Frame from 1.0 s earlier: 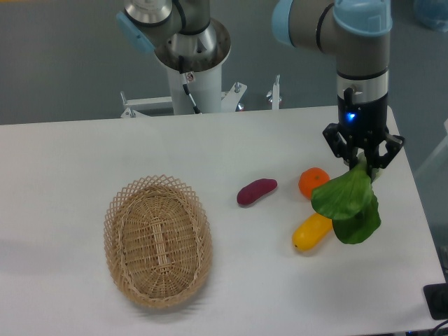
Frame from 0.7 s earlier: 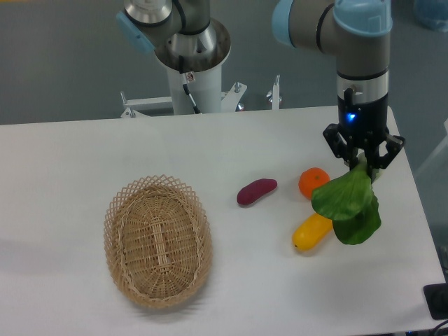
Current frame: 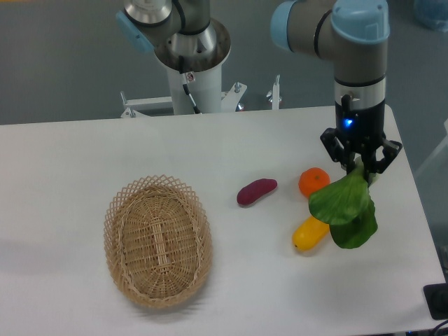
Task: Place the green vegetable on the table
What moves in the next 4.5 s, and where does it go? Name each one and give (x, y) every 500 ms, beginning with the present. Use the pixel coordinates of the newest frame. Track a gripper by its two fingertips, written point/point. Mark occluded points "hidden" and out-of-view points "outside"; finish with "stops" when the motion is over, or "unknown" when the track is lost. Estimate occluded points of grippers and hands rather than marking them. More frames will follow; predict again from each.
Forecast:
green leafy bok choy: (346, 206) (330, 227) (300, 262) (275, 271) (250, 279) (254, 279) stops
gripper: (364, 185)/(347, 180) (344, 205)/(327, 200) (315, 237)/(298, 232) (284, 258)/(269, 251) (270, 255)/(255, 247) (277, 259)/(247, 242) (295, 264)/(259, 246) (358, 233)/(313, 220) (388, 175)/(345, 156) (400, 149)/(359, 127)

